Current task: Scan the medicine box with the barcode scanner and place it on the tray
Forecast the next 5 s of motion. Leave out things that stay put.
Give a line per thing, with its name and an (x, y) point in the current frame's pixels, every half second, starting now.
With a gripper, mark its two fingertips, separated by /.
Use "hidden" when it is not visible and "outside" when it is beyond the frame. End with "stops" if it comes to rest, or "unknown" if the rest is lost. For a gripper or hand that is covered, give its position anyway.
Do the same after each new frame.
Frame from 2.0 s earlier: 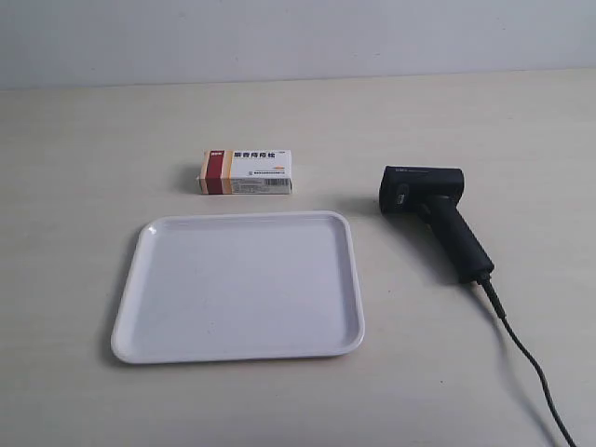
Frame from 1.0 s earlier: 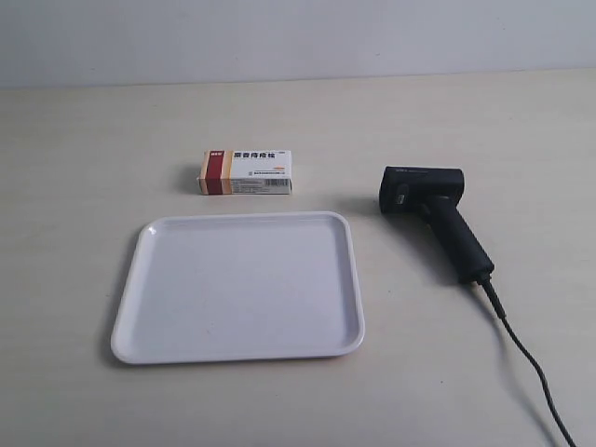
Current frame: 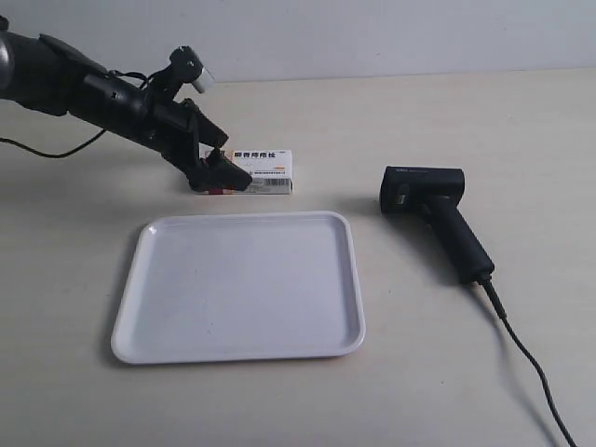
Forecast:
white and red medicine box: (246, 172) (252, 170) (244, 151) (229, 176) (213, 201) (210, 212) (216, 217) (219, 214) (228, 223) (207, 208) (201, 210)
black barcode scanner: (438, 217) (438, 217) (438, 217) (439, 216) (441, 214) (490, 191) (459, 215) (454, 218) (476, 190) (464, 216) (466, 197)
robot's left gripper: (230, 145)/(252, 185) (248, 165)/(257, 190) (247, 144)/(241, 177) (213, 184)/(214, 231) (213, 185)/(214, 232) (212, 196)/(212, 241) (218, 201)/(216, 247) (221, 199)/(220, 244) (229, 210)/(229, 251) (212, 198)/(207, 236) (204, 200)/(200, 239)
robot's right gripper: outside outside outside (415, 201)/(480, 187) (414, 213)/(457, 198) (457, 190)/(508, 167) (425, 215)/(468, 188) (420, 220)/(463, 191) (442, 190)/(489, 160) (430, 218)/(473, 187) (437, 195)/(486, 164)

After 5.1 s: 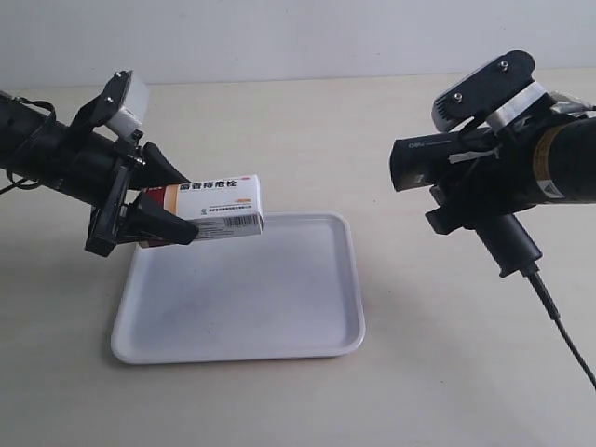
white and red medicine box: (200, 210) (200, 214) (221, 236) (247, 262) stops
black barcode scanner: (467, 193) (468, 204) (452, 218) (443, 229) stops
robot's left gripper: (202, 198)/(200, 237) (206, 204)/(200, 243) (224, 223)/(223, 262) (244, 249)/(248, 287) (240, 237)/(251, 297) (211, 176)/(229, 232) (211, 200)/(212, 204) (86, 181)/(92, 187) outside outside outside
robot's right gripper: (432, 195)/(481, 162) (429, 202)/(478, 170) (428, 220)/(473, 193) (414, 233)/(454, 210) (399, 229)/(465, 205) (425, 91)/(516, 73) (585, 48)/(588, 48) outside stops

